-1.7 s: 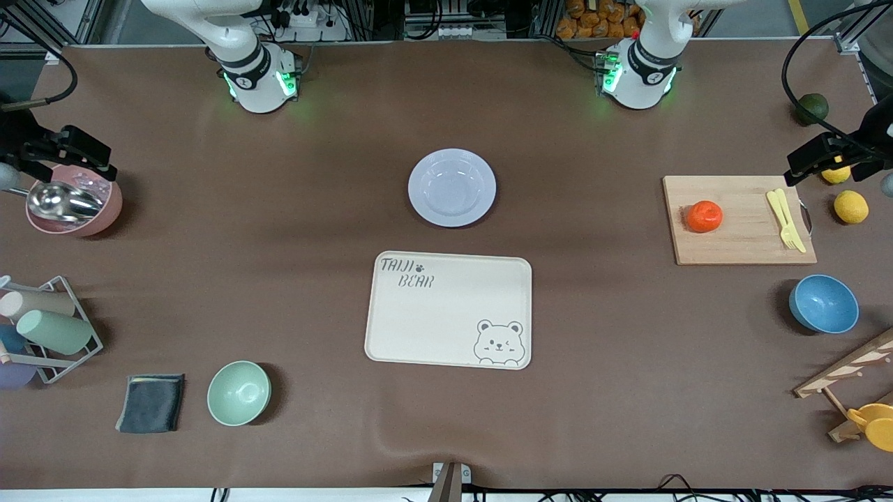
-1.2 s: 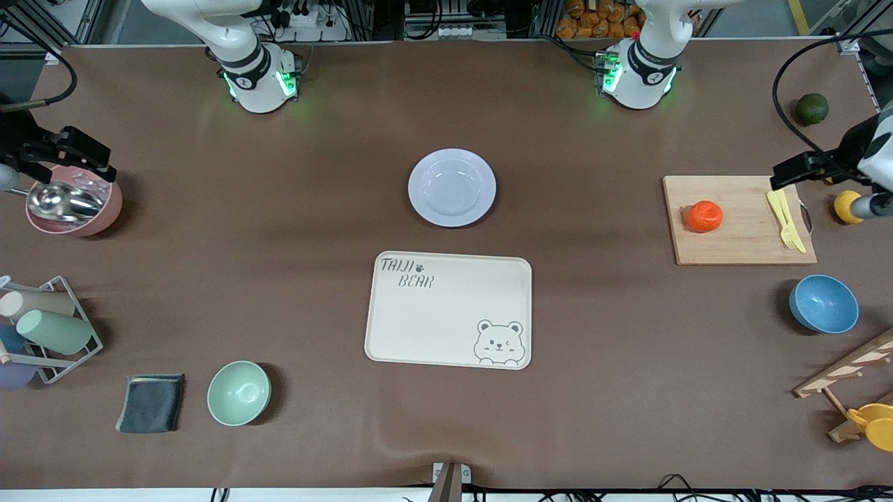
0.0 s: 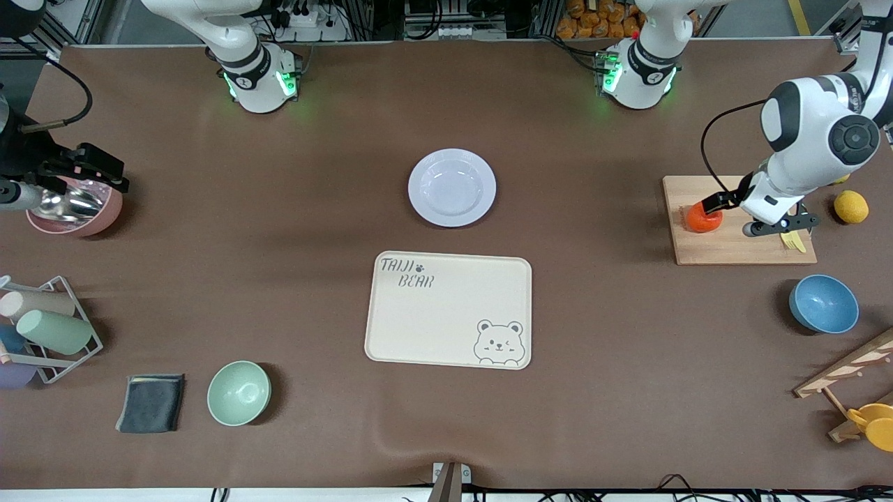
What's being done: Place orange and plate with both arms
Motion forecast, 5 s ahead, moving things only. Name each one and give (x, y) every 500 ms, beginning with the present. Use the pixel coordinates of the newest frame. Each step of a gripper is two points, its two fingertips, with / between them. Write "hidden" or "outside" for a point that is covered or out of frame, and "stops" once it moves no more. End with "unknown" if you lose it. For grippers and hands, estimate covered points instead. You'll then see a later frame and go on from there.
orange: (703, 216) (703, 216) (703, 216) (706, 225) (708, 234) (637, 225) (544, 205) hidden hidden hidden (449, 188)
robot's left gripper: (709, 211)/(748, 204) (700, 214)/(736, 207) (697, 217)/(731, 209) (695, 220)/(723, 214) (695, 234)/(722, 230) (639, 234)/(668, 227) (522, 208)/(548, 195) (460, 192)/(483, 176) (441, 197)/(462, 182) (439, 193)/(459, 177) (440, 220)/(467, 198)
robot's right gripper: (67, 189)/(125, 187) (69, 190)/(126, 188) (71, 191)/(127, 190) (71, 191)/(128, 190) (72, 192)/(129, 190) (74, 192)/(131, 190) (77, 194)/(133, 191) (84, 197)/(140, 194) (123, 217)/(176, 212) (154, 228)/(206, 220) (186, 255)/(236, 245)

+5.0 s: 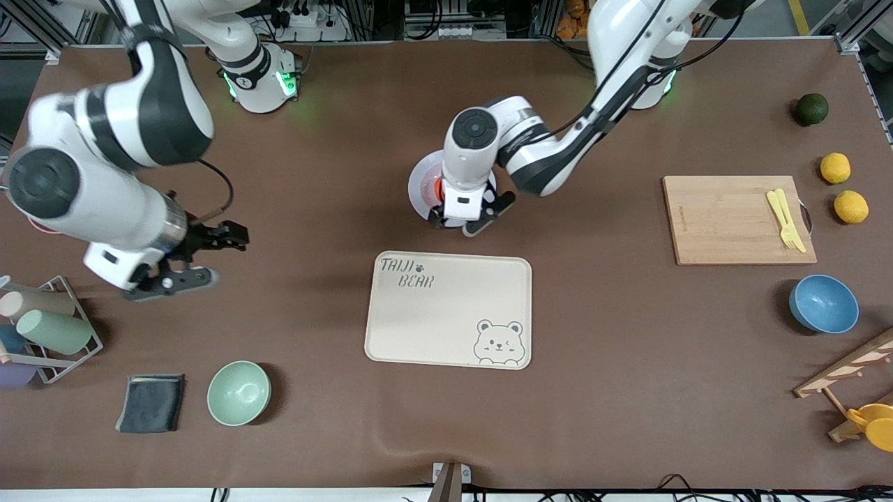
orange: (449, 188) (449, 188) (449, 188) (449, 188) (449, 188) (449, 188) (449, 188) (449, 188) (450, 190) (452, 204) (455, 218)
pale lavender plate: (452, 187) (452, 187) (452, 187) (452, 187) (452, 187) (452, 187) (452, 187) (452, 187) (452, 188) (456, 200) (460, 213)
robot's left gripper: (441, 222)/(469, 200) (529, 270)/(563, 246) (666, 283)/(710, 261) (739, 249)/(792, 227) (794, 196)/(853, 183) (804, 182)/(861, 172) (802, 174)/(859, 164) stops
robot's right gripper: (190, 256)/(239, 246) (273, 241)/(310, 232) (318, 215)/(347, 210) (358, 199)/(384, 195) (374, 193)/(397, 189) (382, 188)/(402, 185) (393, 183)/(411, 179) (416, 180)/(432, 175) (421, 181)/(434, 178) (432, 185)/(434, 184) (437, 192)/(439, 192)

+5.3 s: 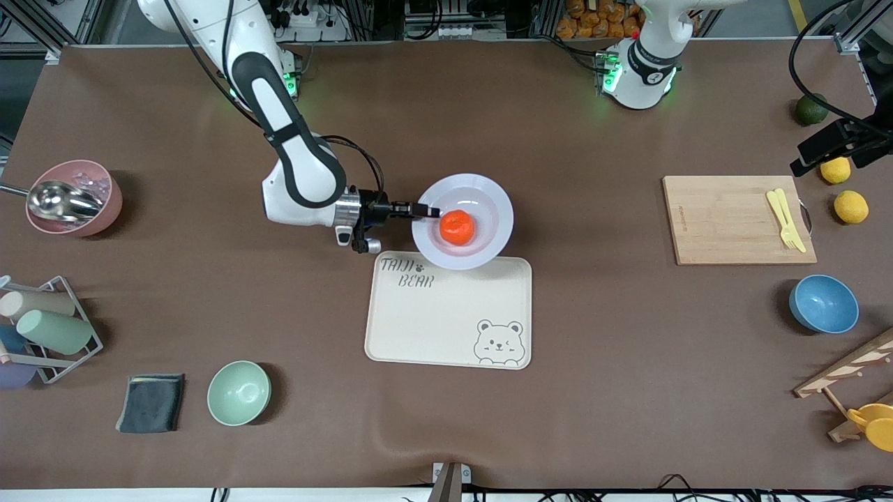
orange: (456, 227) (448, 269) (443, 302) stops
pale lavender plate: (462, 220) (454, 263) (449, 296) stops
robot's left gripper: (796, 172)/(852, 163) (791, 177)/(846, 168) (792, 178)/(847, 169) (793, 181)/(848, 171) (794, 181)/(848, 171) (794, 181)/(849, 171) (796, 181)/(852, 171) (769, 179)/(828, 173) stops
robot's right gripper: (438, 211)/(440, 211) (429, 258)/(431, 258) (424, 283)/(426, 284) (425, 288)/(427, 289) (424, 289)/(428, 290) (401, 293)/(419, 296) (350, 291)/(372, 292) (275, 275)/(309, 269) (189, 260)/(231, 252) (84, 215)/(138, 209) (45, 163)/(102, 169)

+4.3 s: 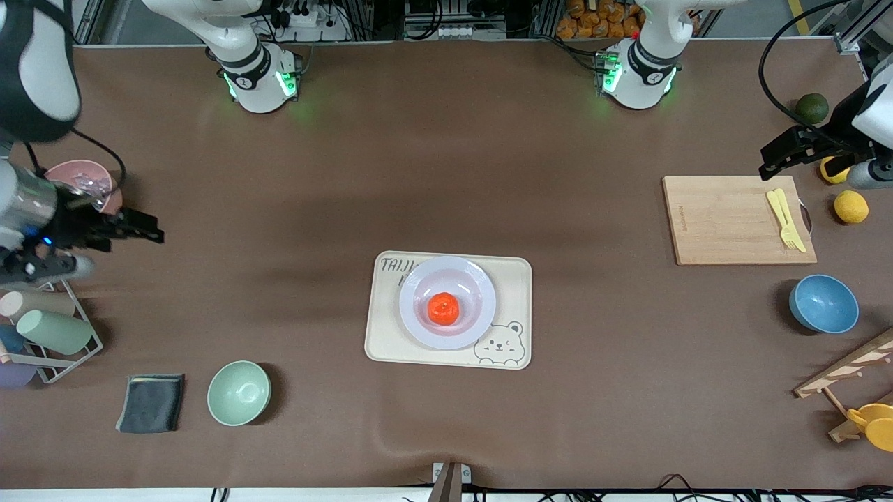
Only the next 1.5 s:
robot's right gripper: (114, 247)/(163, 239) (55, 172)/(112, 175) (35, 161)/(92, 168) (39, 165)/(97, 168)

